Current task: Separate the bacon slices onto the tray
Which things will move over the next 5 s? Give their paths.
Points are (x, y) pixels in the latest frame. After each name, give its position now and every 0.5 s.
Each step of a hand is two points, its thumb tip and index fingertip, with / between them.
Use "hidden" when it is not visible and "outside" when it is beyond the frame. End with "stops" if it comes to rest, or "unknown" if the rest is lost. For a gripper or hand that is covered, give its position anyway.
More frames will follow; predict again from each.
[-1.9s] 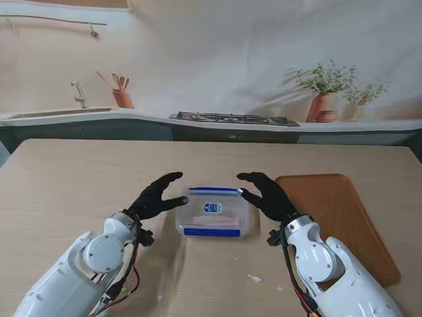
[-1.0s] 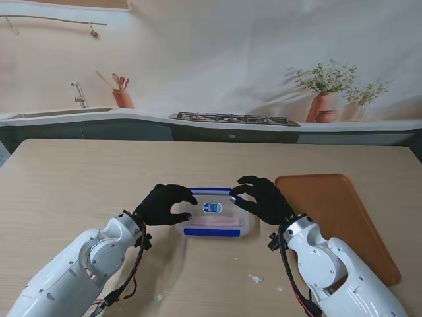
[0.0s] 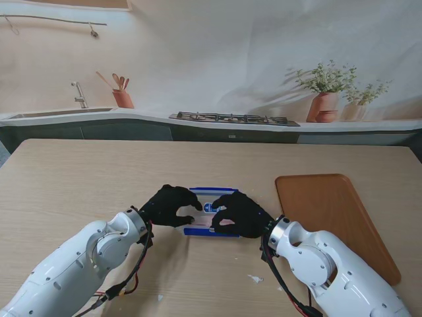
right hand: (210, 229)/(212, 207) (209, 231)/(210, 209) (207, 232)/(208, 210) (206, 231)/(206, 211) (205, 231)/(206, 211) (205, 230)/(206, 212) (205, 236)/(206, 219) (211, 228)/(210, 210) (219, 207)/(220, 189) (221, 192)/(224, 175) (218, 190)/(222, 173)

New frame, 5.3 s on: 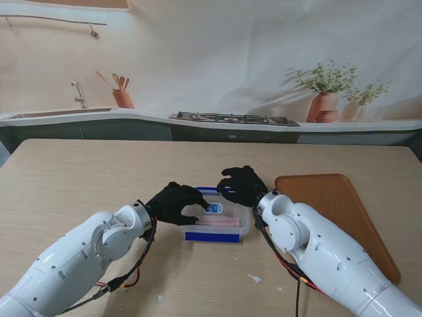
left hand: (199, 220)/(208, 207) (200, 220)/(209, 207) (200, 221)/(210, 207) (200, 222)/(209, 207) (192, 223)/(198, 204) (174, 206)/(169, 196) (172, 213)/(171, 206) (172, 217)/(174, 211) (173, 214)/(176, 207) (174, 212)/(178, 203) (172, 212)/(176, 202)
right hand: (218, 190)/(222, 173) (221, 190)/(221, 178) (223, 190)/(220, 184) (224, 186)/(221, 179) (231, 190)/(229, 179) (244, 195)/(252, 177) (243, 201)/(252, 185) (242, 204)/(251, 189) (241, 201)/(251, 188) (241, 199)/(251, 186) (240, 197)/(250, 185)

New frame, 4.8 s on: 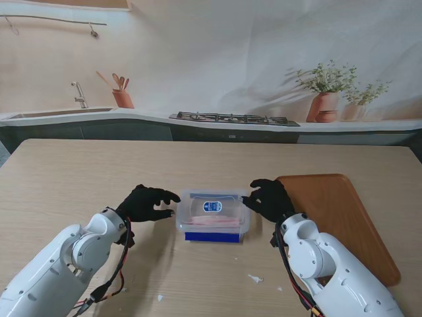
left hand: (174, 212)/(180, 201) (169, 213)/(168, 205) (160, 223)/(171, 221) (161, 224)/(172, 221) (161, 226)/(173, 221) (162, 225)/(173, 220) (163, 227)/(173, 221) (164, 228)/(173, 222) (165, 228)/(173, 222) (165, 228)/(173, 219) (165, 228)/(172, 218)
right hand: (241, 197)/(251, 186) (240, 197)/(250, 185) (239, 196)/(249, 184) (239, 195)/(248, 183) (238, 195)/(246, 182) (236, 199)/(245, 187) (235, 200)/(243, 188) (234, 199)/(243, 186) (236, 199)/(244, 189) stops

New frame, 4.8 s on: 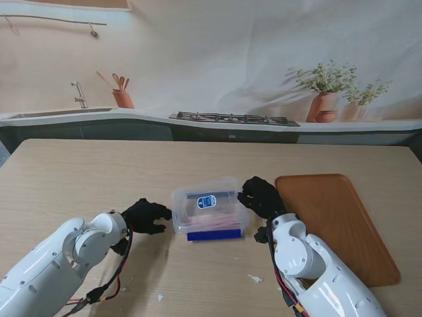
clear plastic lid with blue label: (208, 204) (206, 205) (205, 206) (204, 206) (204, 207) (203, 207) (202, 208) (201, 209) (199, 209) stops
left hand: (166, 228)/(172, 217) (165, 227)/(171, 220) (164, 227)/(171, 222) (165, 221)/(169, 218) (169, 207)/(167, 203) (172, 194)/(164, 188) (176, 190)/(167, 183) (177, 196)/(171, 187) (180, 199)/(171, 191) (179, 203)/(171, 195) (177, 204)/(171, 197)
right hand: (237, 195)/(242, 190) (238, 194)/(241, 188) (239, 194)/(239, 186) (239, 194)/(239, 186) (238, 197)/(238, 189) (238, 199)/(238, 192) (236, 203)/(236, 198) (234, 205)/(236, 201) stops

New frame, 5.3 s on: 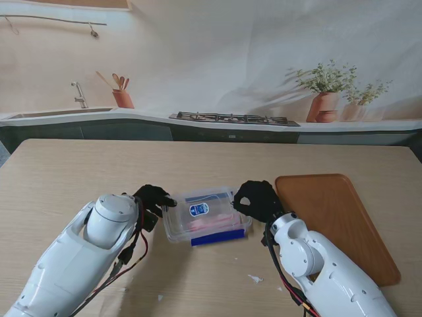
clear plastic lid with blue label: (199, 212) (198, 209) (182, 199) (165, 188) (146, 183) (134, 200) (139, 211) (141, 219) stops
left hand: (176, 203)/(170, 196) (174, 194)/(169, 188) (158, 182)/(155, 181) (140, 168)/(140, 173) (122, 163)/(122, 170) (111, 183)/(111, 190) (113, 200)/(111, 205) (113, 206)/(100, 202) (138, 201)/(129, 177) (179, 210)/(171, 179) (188, 225)/(181, 192)
right hand: (232, 204)/(234, 199) (234, 196)/(234, 186) stops

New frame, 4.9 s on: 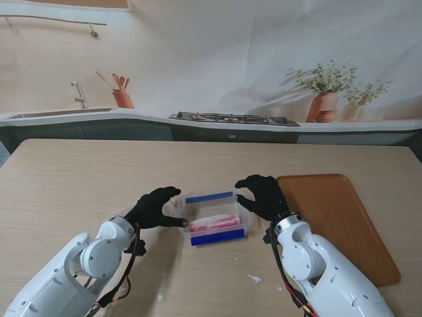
left hand: (188, 223)/(181, 191) (191, 233)/(185, 199) (191, 234)/(188, 201) stops
right hand: (235, 196)/(235, 186) (235, 197)/(234, 187) (233, 197)/(231, 188) (219, 201)/(215, 194) (211, 206)/(207, 202) (207, 211)/(204, 208) (206, 214)/(204, 211) (207, 217)/(205, 214) (208, 218)/(206, 215) (208, 218)/(207, 215) (208, 217)/(206, 212)

